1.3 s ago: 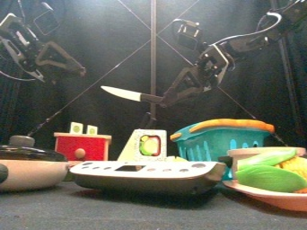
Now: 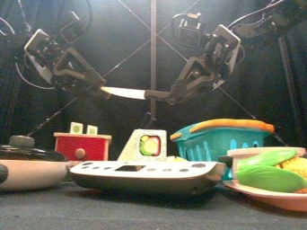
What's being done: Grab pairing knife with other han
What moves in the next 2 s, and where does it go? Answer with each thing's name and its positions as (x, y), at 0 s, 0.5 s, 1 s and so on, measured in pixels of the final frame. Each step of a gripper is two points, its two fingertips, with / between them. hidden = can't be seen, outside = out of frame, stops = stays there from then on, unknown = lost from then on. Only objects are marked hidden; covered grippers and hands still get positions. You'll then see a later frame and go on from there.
paring knife with white blade and dark handle: (138, 94) (140, 96) (140, 100) (141, 102) (142, 103)
left gripper: (105, 83)/(109, 97) (112, 91)/(111, 95) (112, 99)/(110, 102) (113, 101)/(112, 104) (114, 102)/(112, 105)
right gripper: (170, 102)/(167, 98) (171, 103)/(168, 100) (171, 104)/(169, 100) (173, 105)/(171, 102) (174, 106)/(172, 103)

